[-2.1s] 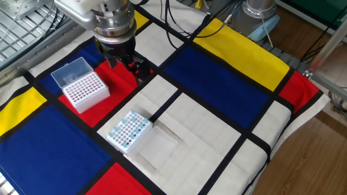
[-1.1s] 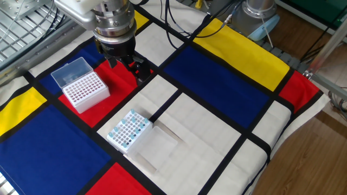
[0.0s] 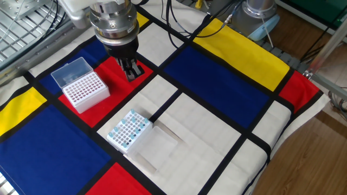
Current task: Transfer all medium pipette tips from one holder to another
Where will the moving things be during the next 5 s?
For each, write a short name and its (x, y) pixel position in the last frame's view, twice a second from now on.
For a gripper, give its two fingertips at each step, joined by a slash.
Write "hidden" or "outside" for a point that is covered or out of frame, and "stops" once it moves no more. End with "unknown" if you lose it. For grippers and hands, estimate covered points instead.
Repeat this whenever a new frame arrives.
gripper: (133, 78)/(131, 76) (133, 79)/(132, 77) (134, 80)/(132, 78) (134, 80)/(132, 78) (134, 80)/(132, 78) (134, 80)/(132, 78) (134, 81)/(132, 78) (134, 81)/(132, 79) (134, 83)/(132, 81) (138, 81)/(136, 79) (140, 82)/(139, 79)

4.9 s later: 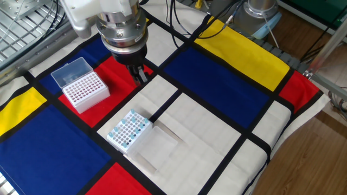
gripper: (140, 82)/(139, 79) (144, 81)/(143, 79) (145, 80)/(143, 78) (141, 79)/(139, 77) (139, 79)/(137, 77) (138, 83)/(137, 81) (140, 91)/(134, 85) (141, 97)/(133, 88) (138, 102)/(130, 94) (138, 99)/(132, 92) (141, 97)/(135, 91)

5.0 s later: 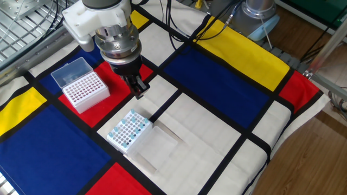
gripper: (141, 97)/(135, 91) (142, 96)/(136, 90) (143, 98)/(138, 92) (143, 98)/(139, 93) (144, 99)/(139, 94) (144, 96)/(138, 91) (139, 97)/(133, 92) (137, 106)/(130, 100) (133, 113)/(127, 107) (132, 116)/(125, 110) (132, 117)/(125, 111)

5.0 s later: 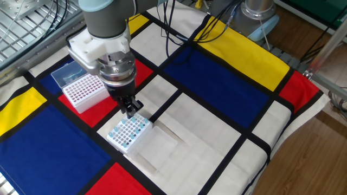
gripper: (132, 117)/(125, 111) (134, 117)/(127, 112) (134, 116)/(128, 110) (134, 115)/(127, 109) (134, 115)/(128, 110) (136, 116)/(130, 110) (137, 114)/(132, 109) (138, 113)/(133, 108) (138, 112)/(133, 108) (135, 111)/(133, 109) (134, 110)/(132, 108)

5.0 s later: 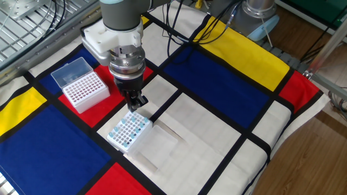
light blue pipette tip: (133, 113) (133, 111) (133, 107) (133, 103) (130, 95) (129, 91) (131, 93) (126, 94) (120, 88) (108, 73) (100, 66)
gripper: (134, 110)/(132, 108) (134, 108)/(132, 106) (134, 104)/(132, 102) (134, 98)/(132, 96) (131, 91)/(129, 89) (129, 85)/(127, 84) (130, 86)/(128, 84) (127, 87)/(126, 85) (121, 85)/(120, 83) (111, 72)/(109, 70) (99, 60)/(97, 58)

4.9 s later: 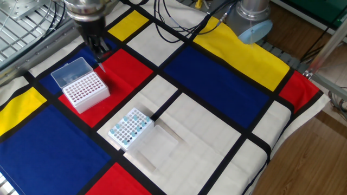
light blue pipette tip: (101, 67) (93, 63) (88, 65) (89, 66) stops
gripper: (101, 61)/(99, 60) (91, 57)/(89, 55) (88, 59)/(86, 57) (88, 62)/(86, 60) stops

